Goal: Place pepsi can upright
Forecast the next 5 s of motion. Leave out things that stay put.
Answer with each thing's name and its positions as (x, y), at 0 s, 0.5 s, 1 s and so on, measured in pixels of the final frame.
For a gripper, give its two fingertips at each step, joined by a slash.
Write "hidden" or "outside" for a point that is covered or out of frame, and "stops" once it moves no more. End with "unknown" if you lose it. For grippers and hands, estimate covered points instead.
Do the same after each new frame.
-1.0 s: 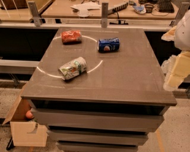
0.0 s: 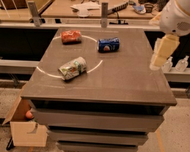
blue pepsi can: (108, 45) (108, 45) (108, 45) (108, 45) (108, 45) (108, 45) (108, 45) (108, 46) (107, 47) (113, 37) (117, 37)
robot gripper: (154, 68)/(150, 23) (143, 60)/(139, 21) (136, 60)/(133, 25) (133, 60)/(131, 26) (129, 58)/(126, 26) (118, 55)/(114, 26) (112, 54)/(106, 28) (108, 53)/(104, 36) (105, 53)/(102, 40) (110, 43)/(108, 32) (112, 42)/(112, 32)

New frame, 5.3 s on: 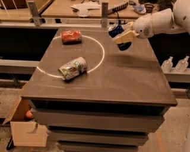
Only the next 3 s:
blue pepsi can: (120, 37) (108, 41) (102, 45) (101, 46) (101, 47) (104, 47) (104, 47)
robot gripper: (114, 41)/(114, 32) (104, 45)/(105, 35) (97, 48)/(99, 39) (97, 49)/(99, 40) (97, 50)/(99, 41) (115, 55)/(121, 35) (135, 56)/(151, 31)

